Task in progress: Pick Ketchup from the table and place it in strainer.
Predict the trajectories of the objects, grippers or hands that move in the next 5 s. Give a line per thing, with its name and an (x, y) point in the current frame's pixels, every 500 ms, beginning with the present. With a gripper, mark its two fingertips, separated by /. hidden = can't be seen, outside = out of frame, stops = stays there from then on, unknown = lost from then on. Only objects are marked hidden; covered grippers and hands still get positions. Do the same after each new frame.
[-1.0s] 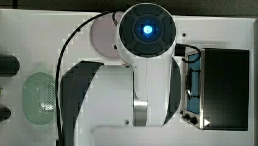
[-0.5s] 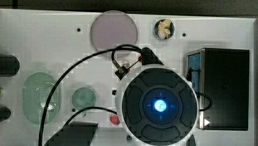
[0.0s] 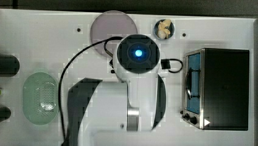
red ketchup bottle: (126, 82) (126, 82) (126, 82) (126, 82) (125, 82) (123, 82) (123, 81) (123, 80) (103, 81) (70, 92) (44, 95)
gripper: (140, 84)/(120, 69) (139, 81)/(118, 79) (138, 84)/(118, 87) (136, 85)/(118, 87) (133, 87)/(116, 89) (129, 88)/(118, 90) (131, 90)/(120, 92) (133, 92)/(119, 94) (110, 89)/(95, 91) (73, 100)/(59, 101) (46, 104)/(31, 104)

